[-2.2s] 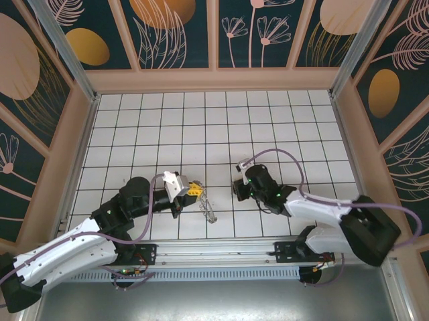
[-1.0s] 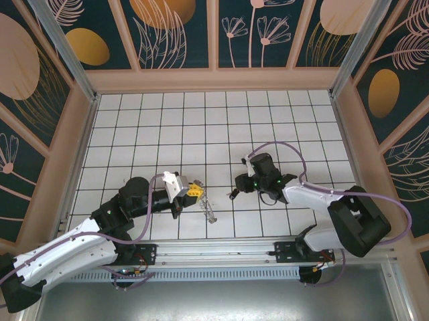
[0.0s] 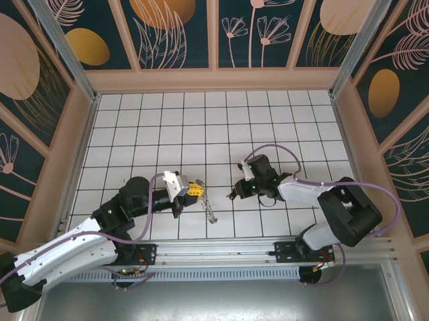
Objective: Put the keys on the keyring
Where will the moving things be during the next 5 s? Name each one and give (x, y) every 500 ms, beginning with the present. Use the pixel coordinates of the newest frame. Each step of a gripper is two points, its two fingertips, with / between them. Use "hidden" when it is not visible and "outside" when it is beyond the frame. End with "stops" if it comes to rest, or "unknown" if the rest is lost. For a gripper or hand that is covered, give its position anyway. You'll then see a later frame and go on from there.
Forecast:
metal keyring holder with rings: (205, 201) (204, 201) (197, 195) (198, 194) stops
key with black tag: (232, 194) (233, 189) (236, 202) hidden hidden (236, 203) stops
robot's left gripper: (203, 190)/(203, 190) (202, 189)/(202, 189) (193, 184)/(193, 184) (195, 183)/(195, 183) stops
robot's right gripper: (237, 188)/(238, 188) (236, 182)/(236, 182) (237, 200)/(238, 200) (236, 200)/(239, 198) (233, 201)/(241, 200) (233, 201)/(240, 199) (236, 203)/(243, 202) (236, 202)/(242, 200) (235, 205)/(241, 202) stops

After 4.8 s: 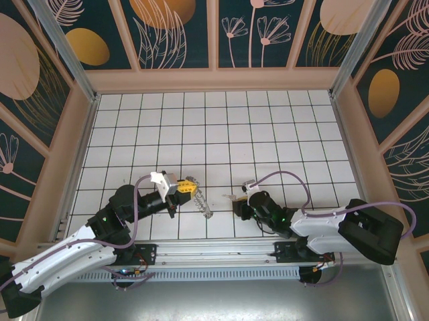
key with black tag: (235, 201) (235, 201) (236, 202) hidden hidden hidden hidden (237, 209) stops
robot's right gripper: (234, 202)/(239, 200) (234, 202)/(238, 200) (235, 201)/(235, 201) (237, 195)/(237, 195) (231, 198)/(238, 198) (231, 200)/(237, 200) (234, 198)/(235, 198) (235, 202)/(236, 202) (241, 211)/(241, 211) (239, 210)/(246, 209) (239, 212)/(249, 211)

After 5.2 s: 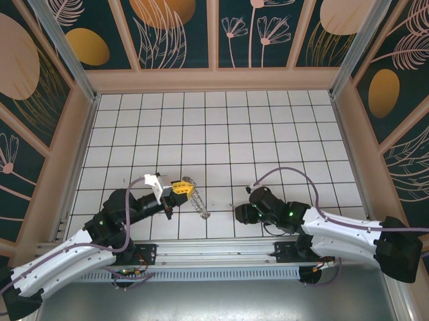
metal keyring holder with rings: (196, 198) (196, 197) (196, 197) (196, 197) (196, 197) (196, 197) (197, 198) (200, 203) (202, 207) (204, 211) (203, 212)
key with black tag: (238, 211) (238, 211) (238, 211) (237, 210) (237, 210) (237, 210) (236, 209) (231, 206) (226, 204) (221, 203) (216, 203)
robot's left gripper: (193, 186)/(193, 186) (193, 186)/(193, 186) (193, 186)/(193, 186) (193, 186)/(193, 186) (193, 186)/(193, 186) (193, 186)/(193, 186) (193, 186)/(193, 186) (196, 185)/(196, 185) (202, 196)/(203, 196) (203, 202)/(203, 202) (203, 202)/(203, 203)
robot's right gripper: (237, 211)/(248, 210) (236, 212)/(245, 210) (239, 214)/(244, 212) (239, 213)/(243, 212) (238, 213)/(243, 211) (239, 211)/(242, 211) (240, 208)/(240, 208) (234, 198)/(234, 198) (227, 195)/(228, 194) (220, 199)/(220, 199) (217, 200)/(217, 200)

